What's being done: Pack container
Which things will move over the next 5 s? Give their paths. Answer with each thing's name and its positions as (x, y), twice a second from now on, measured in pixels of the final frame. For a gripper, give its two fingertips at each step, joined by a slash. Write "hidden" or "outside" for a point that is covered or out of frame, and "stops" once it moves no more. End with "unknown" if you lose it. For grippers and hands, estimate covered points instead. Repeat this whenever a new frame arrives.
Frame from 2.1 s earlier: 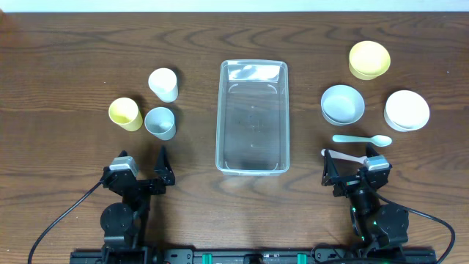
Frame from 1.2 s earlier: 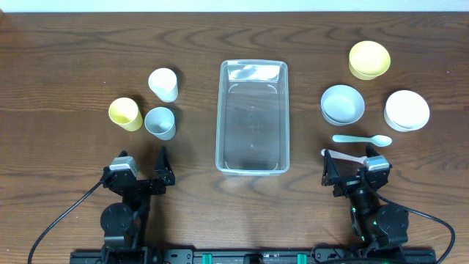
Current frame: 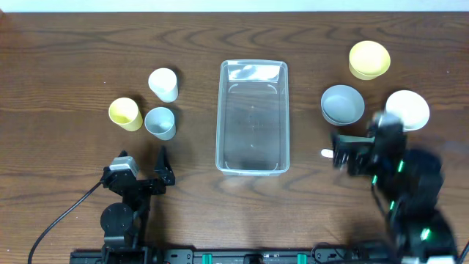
light blue-grey bowl: (342, 105) (342, 105) (342, 105) (342, 105) (342, 105) (338, 107) (335, 107) (335, 107) (333, 106) (330, 105) (328, 106)
robot's right gripper: (332, 133)/(372, 126) (327, 95)/(363, 94) (359, 90)/(389, 114) (348, 108)/(370, 125) (346, 117)/(359, 126) (350, 120)/(352, 121) (356, 102)/(360, 104) (354, 98)/(366, 103) (343, 115)/(352, 120) (346, 113)/(350, 114) (342, 119)/(345, 121)

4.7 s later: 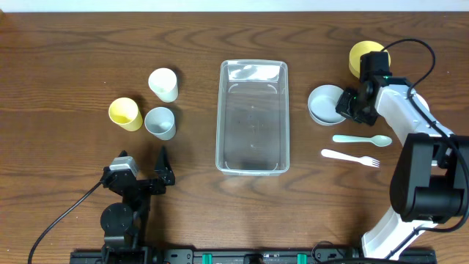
light blue-grey bowl: (328, 105) (328, 107) (325, 109) (281, 86) (245, 83) (249, 96) (252, 98) stops
robot's right gripper: (346, 113)/(348, 114) (342, 119)/(343, 120) (340, 120)/(340, 120) (300, 80)/(300, 80) (258, 76)/(261, 76) (256, 87)/(259, 87) (248, 87)/(271, 89) (362, 77)/(390, 97) (409, 117)/(427, 147) (409, 116)/(423, 144) (407, 122)/(418, 141)

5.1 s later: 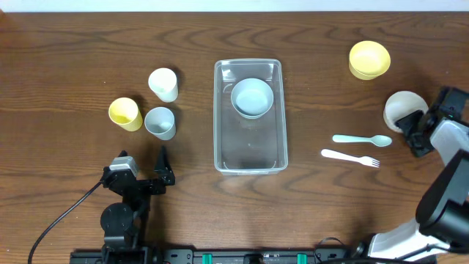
white bowl: (406, 112) (402, 118) (391, 112) (374, 88) (280, 78) (261, 85) (250, 94) stops
robot's right gripper: (403, 127)/(414, 145) (401, 131)/(406, 140) (402, 132)/(402, 132) (387, 99)/(387, 99) (280, 83)/(282, 83) (267, 91)/(267, 91) (259, 89)/(269, 92) (251, 63)/(270, 68) (352, 44)/(380, 62) (358, 70)/(380, 87) (375, 64)/(393, 82)

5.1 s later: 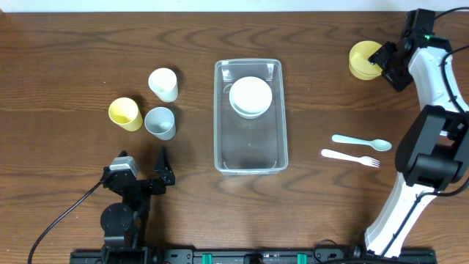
yellow bowl: (369, 60) (369, 60) (365, 70) (364, 58) (329, 49) (263, 63) (239, 78) (248, 93) stops
robot's right gripper: (377, 62)/(393, 81) (372, 72)/(383, 87) (374, 86)/(376, 88) (378, 83)/(378, 83) (326, 53)/(326, 53) (255, 66)/(256, 67) (259, 83)/(260, 83) (261, 84)/(272, 84) (267, 86)/(280, 87) (346, 96)/(365, 104) (358, 136)/(371, 155)

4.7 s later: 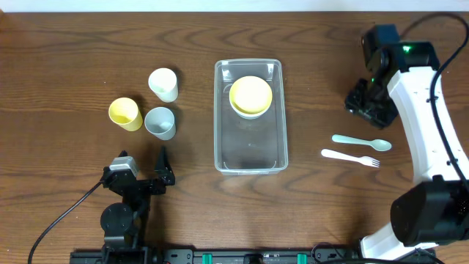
mint plastic spoon: (362, 142) (362, 142) (362, 142) (362, 142) (363, 139) (360, 129) (359, 126) (360, 129) (357, 127) (350, 121) (334, 110)
robot's right gripper: (356, 113)/(372, 124) (354, 142)/(365, 162) (357, 129)/(369, 157) (362, 126)/(373, 154) (365, 123)/(373, 149) (355, 108)/(365, 131) (347, 122)/(354, 133) (360, 126)/(365, 133) (362, 128)/(364, 130) (353, 120)/(355, 121) (333, 108)/(333, 109)

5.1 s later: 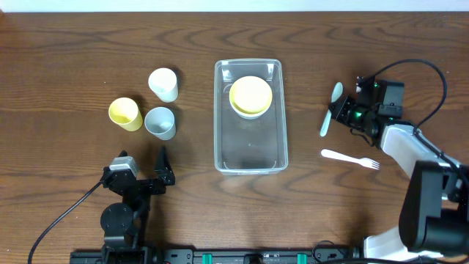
mint plastic spoon: (331, 109) (299, 100) (283, 94) (280, 93) (275, 107) (272, 116) stops
robot's right gripper: (331, 106)/(332, 106) (305, 95)/(305, 95) (276, 91)/(277, 91) (279, 91)/(279, 91) (274, 91)/(284, 93) (271, 90)/(282, 91) (328, 121)/(348, 129) (349, 158)/(365, 179) (342, 163)/(350, 186) (357, 157)/(365, 183) (362, 153)/(369, 178)

